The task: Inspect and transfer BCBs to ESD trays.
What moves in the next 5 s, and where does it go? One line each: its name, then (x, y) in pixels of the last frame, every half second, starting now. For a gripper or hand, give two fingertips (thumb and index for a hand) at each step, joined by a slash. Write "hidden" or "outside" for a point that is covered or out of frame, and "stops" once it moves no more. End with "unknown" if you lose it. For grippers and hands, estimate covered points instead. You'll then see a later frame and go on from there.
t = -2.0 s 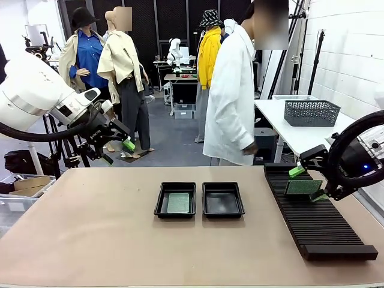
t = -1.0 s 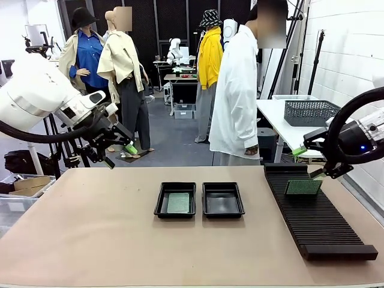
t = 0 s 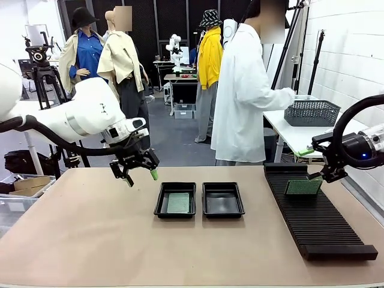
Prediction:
black plastic tray: (176, 200) (176, 200) (176, 200) (176, 200) (176, 200) (174, 201) (172, 201) (171, 201) (160, 201) (142, 203) (118, 203)
green circuit board: (178, 203) (178, 203) (178, 203) (178, 203) (178, 203) (176, 204) (174, 204) (172, 204) (162, 204) (145, 206) (123, 207)
green circuit board with yellow cross: hidden hidden hidden (319, 86) (323, 72) (327, 74) (329, 72) (333, 66) (333, 66) (329, 67) (325, 68)
hand on the left: outside outside outside outside (311, 66)/(317, 72) (316, 73)/(320, 77) (320, 70)/(323, 74) (325, 65)/(329, 69) (326, 64)/(328, 68) (323, 67)/(327, 70) (321, 66)/(325, 69)
hand on the right: (293, 100)/(296, 103) (304, 103)/(306, 107) (314, 107)/(316, 111) (321, 82)/(322, 88) (325, 70)/(329, 72) (329, 74)/(335, 76) (330, 74)/(335, 77) (333, 68)/(337, 70) (333, 68)/(337, 69) (330, 68)/(335, 71) (327, 66)/(333, 70)
robot's left gripper: (156, 180)/(133, 186) (162, 189)/(138, 193) (166, 196)/(144, 197) (169, 196)/(149, 198) (166, 197)/(155, 199) (161, 200)/(160, 200) (161, 200)/(160, 200) (160, 199)/(159, 199) (148, 199)/(148, 199) (130, 199)/(129, 199) (106, 200)/(105, 200)

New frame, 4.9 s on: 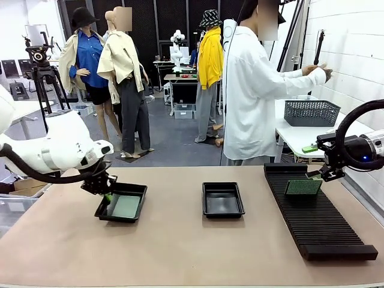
black plastic tray: (122, 203) (104, 204) (83, 207) (63, 214) (54, 212) (45, 210) (42, 212) stops
green circuit board: (126, 206) (110, 208) (90, 211) (70, 218) (61, 216) (52, 213) (48, 216) stops
green circuit board with yellow cross: (325, 68) (328, 67) (327, 66) (326, 67) (318, 72) (310, 77) (296, 93) hidden hidden hidden hidden
hand on the left: (321, 66)/(325, 68) (323, 66)/(325, 70) (322, 66)/(325, 70) (316, 71)/(321, 73) (311, 73)/(313, 76) (306, 76)/(306, 80) (297, 89)/(295, 93) (293, 94)/(291, 98) outside outside outside
hand on the right: (326, 65)/(332, 70) (328, 68)/(334, 69) (328, 69)/(333, 70) (330, 69)/(336, 71) (319, 83)/(321, 88) (308, 98)/(306, 105) (290, 117)/(287, 122) (274, 133)/(270, 138) (262, 142)/(258, 147) (252, 147)/(248, 152) (243, 153)/(238, 157)
robot's left gripper: (110, 199)/(109, 199) (91, 202)/(90, 202) (70, 205)/(69, 205) (52, 210)/(51, 210) (35, 211)/(35, 211) (29, 208)/(28, 208) (29, 207)/(27, 208) (34, 204)/(20, 208) (38, 190)/(15, 200) stops

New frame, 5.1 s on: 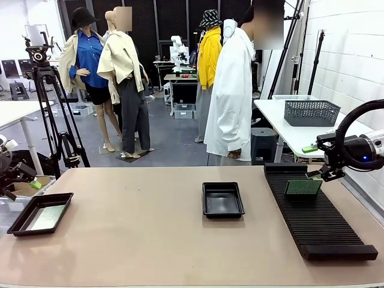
hand on the right: (241, 154)/(236, 158) (250, 152)/(246, 157) (259, 151)/(255, 155) (262, 152)/(257, 157) (264, 153)/(260, 157) stops
robot's left gripper: (38, 188)/(16, 198) (38, 188)/(16, 198) (38, 188)/(16, 198) (39, 188)/(16, 198) (44, 185)/(24, 197) (45, 184)/(25, 197) (46, 179)/(31, 194) (41, 170)/(35, 189) (35, 165)/(36, 185) stops
robot's right gripper: (307, 175)/(303, 152) (307, 175)/(303, 152) (307, 175)/(303, 152) (307, 175)/(303, 152) (310, 173)/(305, 151) (319, 176)/(311, 161) (316, 176)/(308, 163) (319, 174)/(312, 164) (320, 175)/(314, 166) (323, 174)/(319, 171) (322, 170)/(322, 173)

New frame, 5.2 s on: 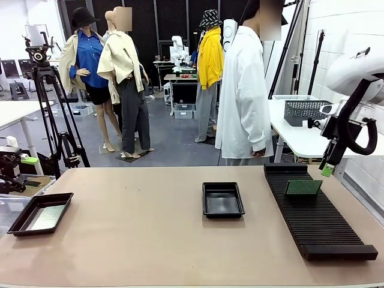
robot's right gripper: (323, 170)/(324, 175) (316, 160)/(320, 171) (312, 157)/(319, 170) (309, 159)/(317, 171) (306, 166)/(313, 178) (306, 172)/(313, 184) (305, 177)/(311, 189) (304, 178)/(310, 190) (304, 183)/(307, 189) (305, 185)/(306, 185) (305, 185)/(305, 185)

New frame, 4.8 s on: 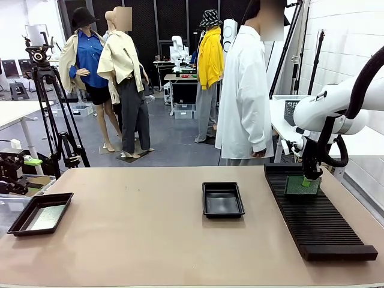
green circuit board: (302, 185) (302, 185) (302, 181) (305, 172) (303, 169) (297, 171) (281, 164) (262, 160) (245, 168) (228, 175) (217, 181)
robot's right gripper: (305, 185)/(306, 185) (305, 185)/(305, 185) (305, 183)/(305, 184) (307, 167)/(307, 168) (308, 169)/(308, 169) (298, 170)/(297, 170) (282, 164)/(282, 164) (265, 160)/(265, 160) (245, 163)/(244, 163) (229, 171)/(228, 170) (218, 181)/(217, 181)

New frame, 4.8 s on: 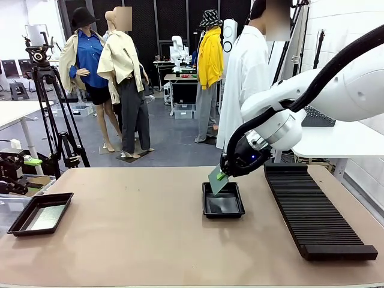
green circuit board: (218, 179) (215, 182) (215, 189) (216, 191) (217, 191) (217, 191) (219, 190) (222, 192) (221, 198) (222, 199) (223, 202)
robot's right gripper: (220, 178)/(220, 178) (216, 182)/(215, 182) (216, 188)/(215, 187) (217, 190)/(217, 189) (218, 190)/(217, 189) (218, 190)/(217, 189) (218, 189)/(218, 189) (223, 191)/(223, 190) (222, 196)/(222, 196) (226, 194)/(218, 188) (240, 194)/(220, 184)

